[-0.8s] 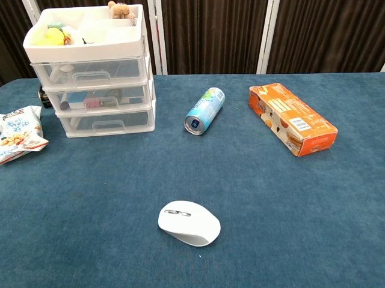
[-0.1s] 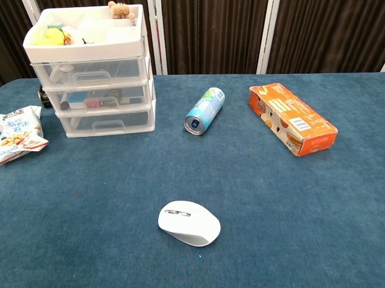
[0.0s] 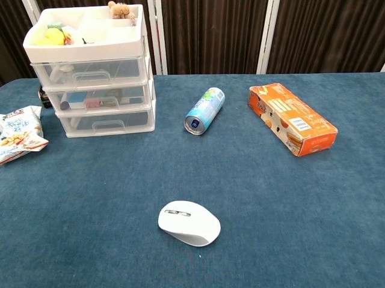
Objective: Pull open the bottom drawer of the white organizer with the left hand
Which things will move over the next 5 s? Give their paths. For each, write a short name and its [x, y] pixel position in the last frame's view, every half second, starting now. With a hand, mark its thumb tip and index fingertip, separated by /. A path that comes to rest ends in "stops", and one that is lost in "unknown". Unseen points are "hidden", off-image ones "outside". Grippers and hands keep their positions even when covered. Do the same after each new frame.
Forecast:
clear plastic bottom drawer: [108, 113] [108, 113] [108, 113] [108, 113] [108, 113] [108, 113] [109, 113] [111, 113] [112, 117] [112, 122] [112, 122]
left hand: outside outside [13, 124]/[28, 106] [59, 130]/[67, 117] [99, 136]/[100, 127] [115, 139]/[114, 131] [127, 137]/[125, 130] [130, 138]/[129, 131] [131, 145]/[131, 136] [120, 155]/[126, 145] [104, 146]/[116, 135]

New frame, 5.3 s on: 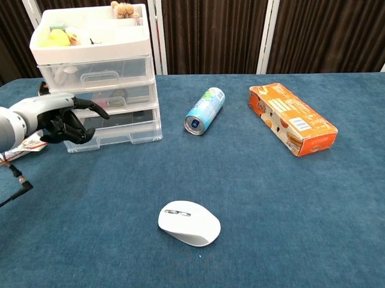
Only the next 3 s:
clear plastic bottom drawer: [112, 122] [112, 122] [114, 129] [118, 140] [119, 143] stops
left hand: [94, 130]/[108, 118] [95, 139]/[105, 130] [100, 148]/[110, 140] [103, 158]/[114, 154] [96, 164]/[112, 132] [83, 163]/[106, 102] outside

